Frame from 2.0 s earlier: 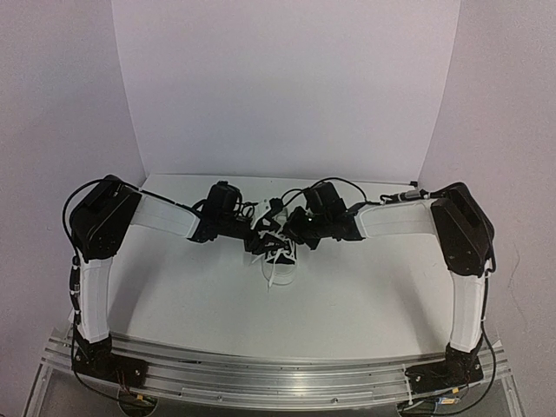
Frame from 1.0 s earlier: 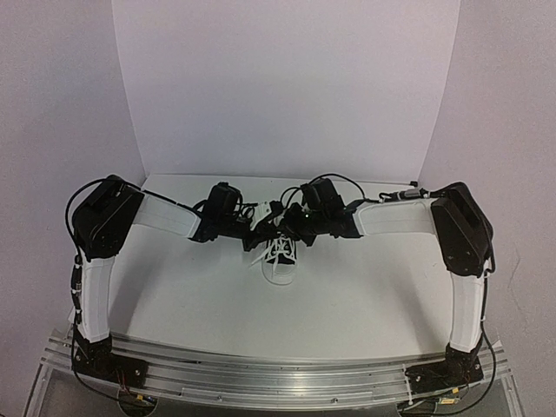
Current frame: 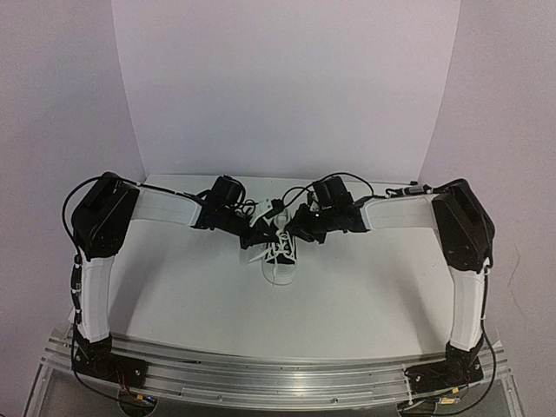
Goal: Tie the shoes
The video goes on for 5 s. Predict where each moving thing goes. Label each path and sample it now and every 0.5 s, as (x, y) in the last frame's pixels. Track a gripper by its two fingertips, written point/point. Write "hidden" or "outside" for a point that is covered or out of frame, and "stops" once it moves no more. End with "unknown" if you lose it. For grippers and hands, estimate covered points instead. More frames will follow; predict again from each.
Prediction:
robot's left gripper: (276, 239)/(276, 239) (275, 242)/(275, 243) (275, 243)/(276, 243) (276, 243)/(276, 243) (276, 245)/(276, 246) (276, 247)/(276, 247) (275, 248)/(275, 249) (271, 248)/(271, 248) (266, 245)/(266, 245) (270, 237)/(270, 237) (272, 237)/(272, 237)
robot's right gripper: (286, 228)/(291, 231) (282, 236)/(287, 239) (286, 236)/(286, 236) (283, 231)/(283, 231) (284, 234)/(284, 234) (286, 234)/(286, 234) (291, 217)/(297, 221) (287, 223)/(294, 226) (284, 239)/(291, 241) (284, 237)/(285, 238) (285, 238)/(285, 238)

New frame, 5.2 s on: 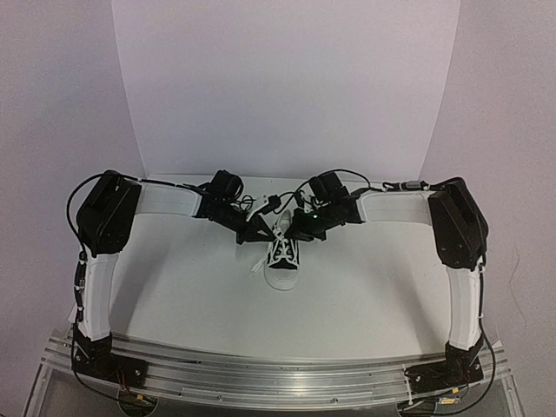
black and white sneaker: (283, 251) (293, 250) (299, 250) stops
white shoelace: (279, 248) (286, 246) (290, 248) stops
robot's left gripper: (273, 238)/(274, 239) (277, 239)/(277, 240) (285, 241)/(285, 241) (288, 244)/(288, 245) stops
robot's right gripper: (287, 236)/(287, 236) (293, 230)/(293, 230) (296, 229)/(296, 229) (295, 230)/(295, 230) (293, 231)/(293, 231) (292, 219)/(299, 223) (304, 226)/(306, 227) (297, 231)/(298, 232) (294, 235)/(297, 236) (289, 239)/(290, 240) (290, 239)/(290, 239)

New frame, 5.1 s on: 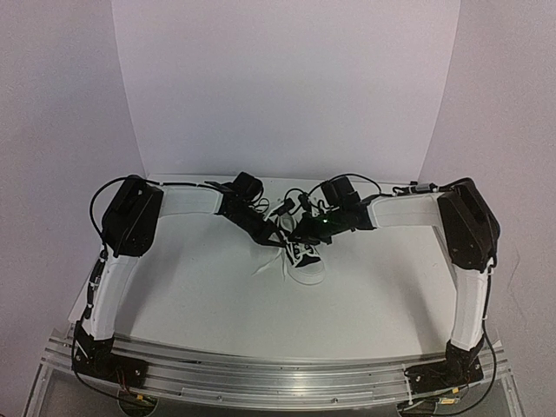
robot's right gripper: (289, 240)/(289, 240) (283, 240)/(289, 241) (291, 229)/(302, 234) (300, 231)/(304, 233) (295, 239)/(301, 240) (287, 236)/(292, 237) (289, 235)/(295, 236) (295, 236)/(301, 237) (299, 235)/(304, 236) (300, 235)/(305, 236) (294, 236)/(299, 237)

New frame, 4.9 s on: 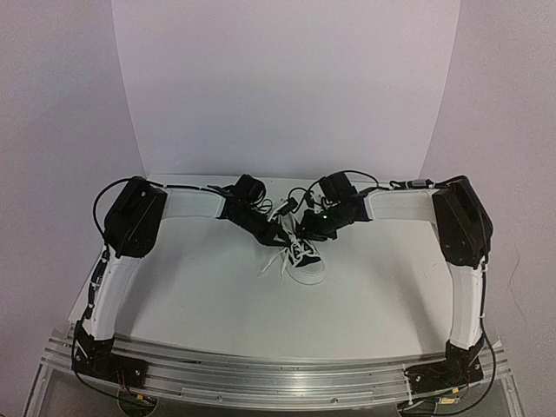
robot's right gripper: (295, 236)/(300, 237) (292, 237)/(295, 238) (287, 241)/(291, 242) (287, 245)/(290, 247) (287, 244)/(292, 246) (291, 235)/(294, 236) (291, 237)/(296, 238) (294, 244)/(294, 244) (294, 237)/(294, 238) (283, 236)/(291, 239) (295, 226)/(304, 230)

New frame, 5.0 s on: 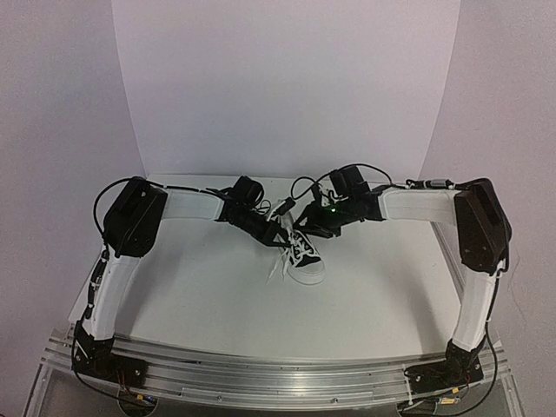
robot's left gripper: (290, 245)/(290, 245) (290, 245)/(291, 245) (291, 245)/(291, 245) (290, 245)/(290, 246) (288, 245)/(288, 245) (289, 244)/(289, 244) (286, 242)/(289, 245) (271, 234)/(275, 240) (272, 231)/(277, 240) (276, 248)/(276, 248) (264, 248)/(264, 249)
robot's right gripper: (294, 227)/(303, 231) (298, 239)/(301, 240) (291, 243)/(295, 243) (286, 241)/(293, 242) (288, 243)/(288, 243) (296, 244)/(296, 244) (303, 237)/(303, 237) (306, 236)/(306, 236) (304, 232)/(304, 232) (305, 231)/(305, 231) (314, 228)/(314, 228)

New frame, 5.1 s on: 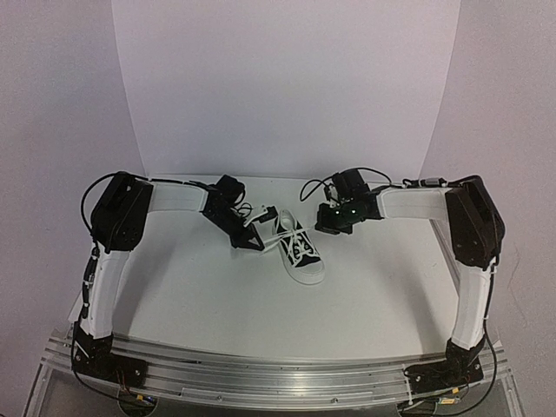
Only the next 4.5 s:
black and white sneaker: (299, 248) (299, 248) (299, 248) (299, 248) (295, 249) (281, 251) stops
white shoelace: (292, 242) (293, 243) (294, 244) (295, 244) (292, 244) (281, 246) (282, 246) (283, 246) stops
robot's left gripper: (262, 248)/(262, 249) (255, 252)/(255, 253) (252, 249)/(252, 249) (252, 248)/(252, 248) (251, 246)/(251, 247) (246, 242)/(249, 248) (262, 227)/(263, 241) (271, 230)/(271, 242) (273, 237)/(273, 238) (264, 258)/(264, 259)
robot's right gripper: (317, 227)/(317, 227) (327, 237)/(327, 237) (331, 249)/(331, 249) (330, 254)/(330, 254) (319, 260)/(319, 260) (295, 276)/(295, 276) (305, 257)/(316, 262) (301, 220)/(312, 225) (293, 228)/(303, 233) (293, 225)/(301, 229)

